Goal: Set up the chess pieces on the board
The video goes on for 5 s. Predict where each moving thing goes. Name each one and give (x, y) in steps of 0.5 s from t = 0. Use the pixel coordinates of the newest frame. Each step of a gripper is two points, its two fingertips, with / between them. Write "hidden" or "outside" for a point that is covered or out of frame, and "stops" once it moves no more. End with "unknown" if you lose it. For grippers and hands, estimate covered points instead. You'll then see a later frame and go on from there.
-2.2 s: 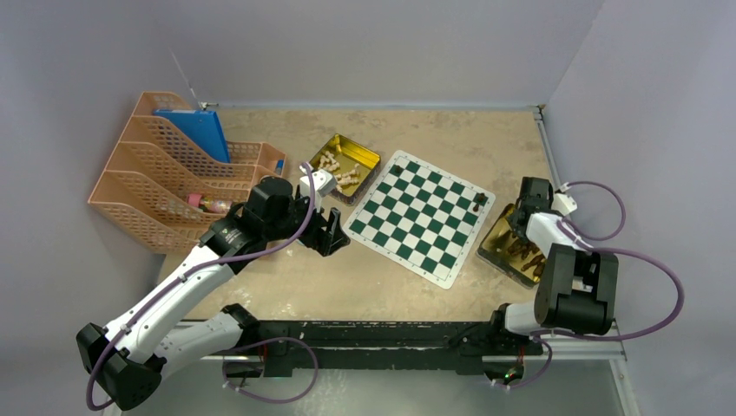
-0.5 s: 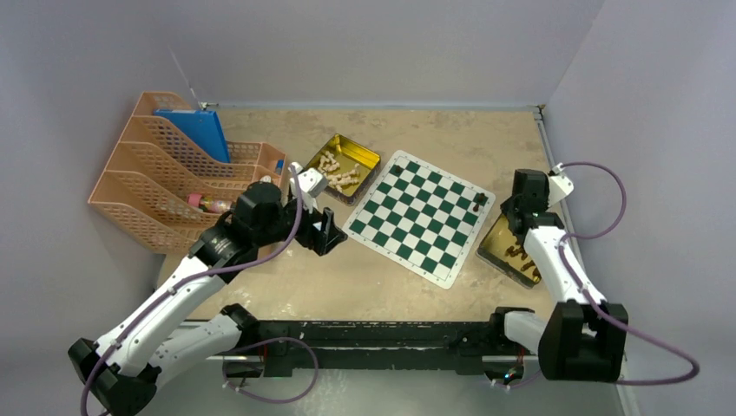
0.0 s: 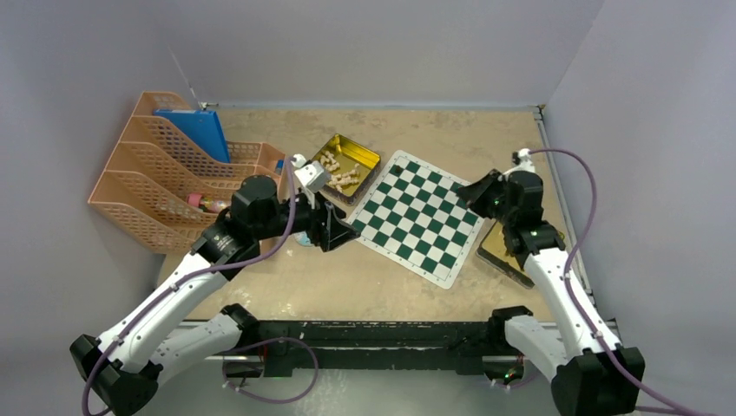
dark chess pawn: hidden hidden (367, 260) (362, 259) (360, 260) (360, 260) (360, 260) (367, 248) (376, 231) (379, 220) (378, 217)
robot's left gripper: (347, 214)/(360, 232) (360, 234)/(355, 265) (370, 244)/(360, 268) (369, 250)/(360, 269) (368, 255)/(362, 266) (367, 254)/(361, 267) (365, 258)/(362, 264) (371, 245)/(369, 252) (377, 223)/(377, 229) (378, 213)/(380, 219) (379, 211)/(380, 217)
robot's right gripper: (458, 190)/(459, 191) (403, 225)/(404, 225) (366, 262)/(367, 261) (362, 262)/(362, 260) (361, 261)/(362, 260) (360, 262)/(361, 261) (360, 263)/(361, 262) (366, 253)/(369, 250) (382, 230)/(385, 228) (382, 221)/(384, 220) (382, 215)/(385, 215)

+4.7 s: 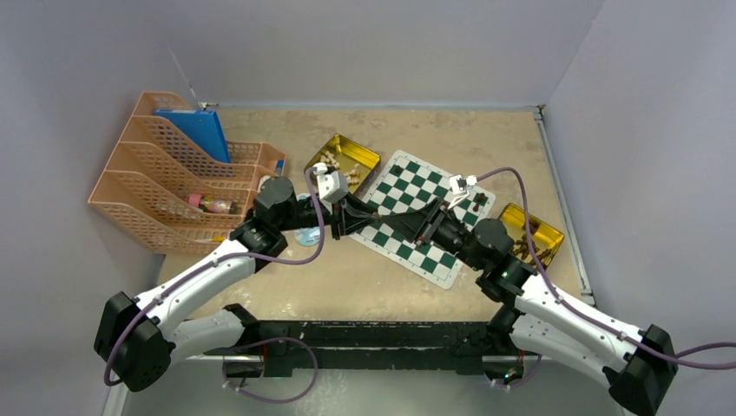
dark chess pawn: (378, 217) (378, 216) (385, 205) hidden hidden hidden hidden hidden (407, 175) stops
robot's left gripper: (379, 212)/(380, 218) (379, 211)/(380, 217) (374, 208)/(380, 225) (350, 219)/(358, 248) (332, 226)/(345, 260) (328, 224)/(342, 258) (327, 224)/(342, 257) (327, 224)/(342, 257) (327, 224)/(342, 257) (325, 224)/(342, 255) (312, 217)/(336, 242)
robot's right gripper: (383, 217)/(386, 217) (381, 214)/(382, 214) (388, 205)/(388, 206) (411, 170)/(412, 170) (412, 168)/(413, 168) (411, 169)/(412, 169) (408, 171)/(409, 171) (408, 172)/(409, 172) (404, 172)/(410, 172) (407, 166)/(417, 166) (428, 174)/(435, 175)

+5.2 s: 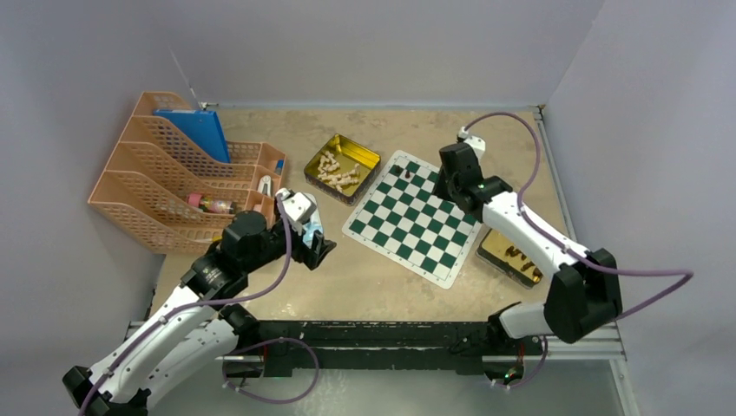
dark chess pawn: hidden hidden (521, 245) (521, 245) hidden hidden hidden hidden hidden hidden (420, 172)
robot's left gripper: (311, 219)/(336, 242) (324, 232)/(349, 248) (332, 240)/(356, 250) (331, 247)/(354, 258) (330, 248)/(353, 259) (332, 248)/(355, 258) (335, 248)/(357, 258) (334, 250)/(356, 260) (329, 251)/(351, 262) (329, 243)/(352, 253) (326, 241)/(352, 248)
robot's right gripper: (438, 186)/(445, 188) (468, 190)/(474, 195) (511, 219)/(517, 226) (520, 230)/(525, 238) (512, 238)/(516, 246) (511, 239)/(515, 246) (510, 243)/(512, 247) (516, 238)/(517, 239) (519, 199)/(520, 200) (449, 177)/(450, 177) (422, 169)/(423, 170)

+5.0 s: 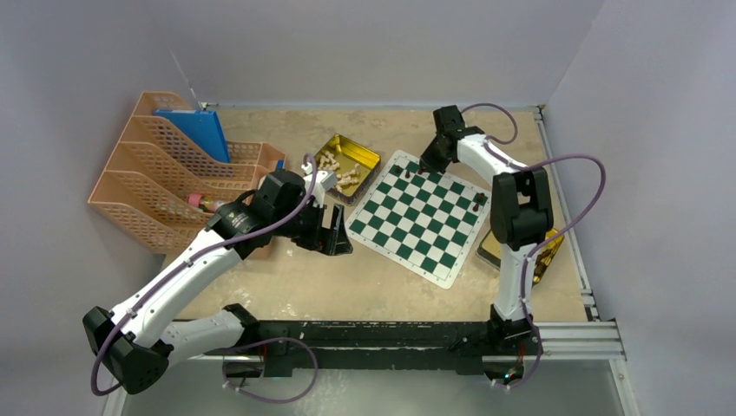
robot's right gripper: (423, 168)/(423, 169) (422, 173)/(423, 173) (420, 177)/(421, 178) (418, 177)/(422, 180) (415, 171)/(423, 177) (442, 165)/(450, 171) (513, 199)/(518, 207) (530, 224)/(535, 232) (521, 236)/(525, 244) stops

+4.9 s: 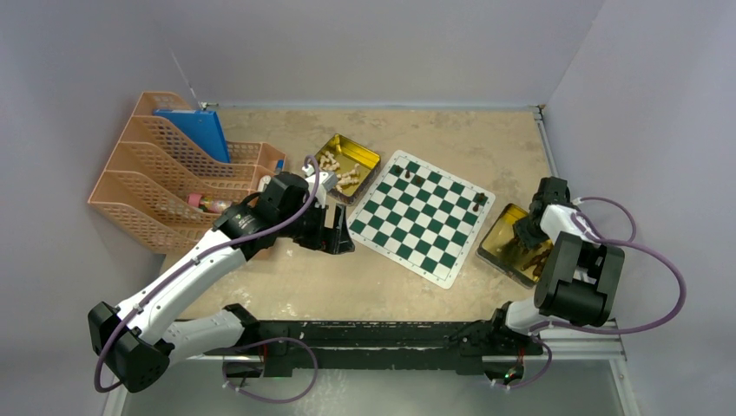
taller dark chess piece: hidden (519, 239) (521, 226) hidden (399, 208) (376, 209) (352, 210) stops
robot's left gripper: (327, 240)/(354, 247) (327, 240)/(353, 247) (328, 239)/(353, 247) (327, 216)/(349, 225) (342, 213)/(357, 211) (350, 194)/(361, 183) (349, 205)/(357, 195) (350, 209)/(357, 200) (353, 212)/(355, 209) stops
robot's right gripper: (518, 237)/(520, 243) (518, 236)/(520, 239) (522, 226)/(524, 229) (492, 206)/(495, 209) (419, 201)/(422, 202) (352, 228)/(355, 227) (350, 218)/(353, 217) (349, 215)/(352, 214) (349, 220)/(352, 219) (353, 202)/(364, 201) (361, 194)/(372, 181)

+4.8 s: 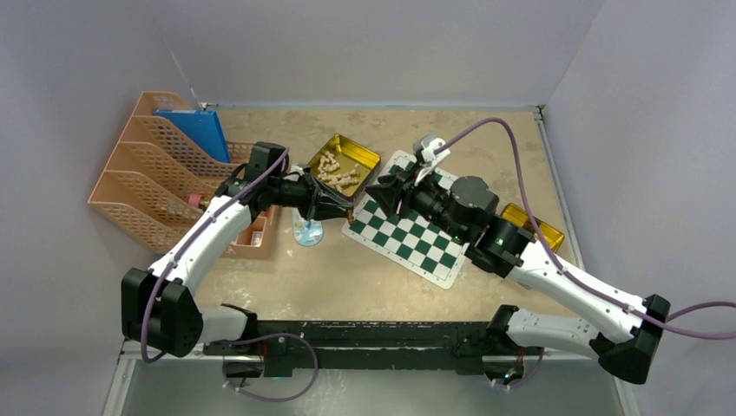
taller dark chess piece: (350, 214) (348, 215) (348, 214) (347, 213) (347, 213) (408, 168) hidden hidden hidden hidden hidden
robot's left gripper: (351, 211)/(352, 206) (348, 213)/(349, 208) (347, 212)/(348, 207) (347, 211)/(348, 206) (343, 220)/(346, 196) (328, 206)/(339, 180) (312, 200)/(333, 190) (342, 217)/(363, 221) (343, 217)/(364, 221) (340, 220)/(361, 222) (338, 223)/(360, 224)
robot's right gripper: (366, 187)/(376, 179) (351, 221)/(356, 204) (343, 226)/(346, 212) (343, 220)/(343, 218) (351, 212)/(351, 212) (399, 169)/(399, 169) (412, 153)/(412, 153) (419, 148)/(419, 148) (426, 155)/(426, 155) stops

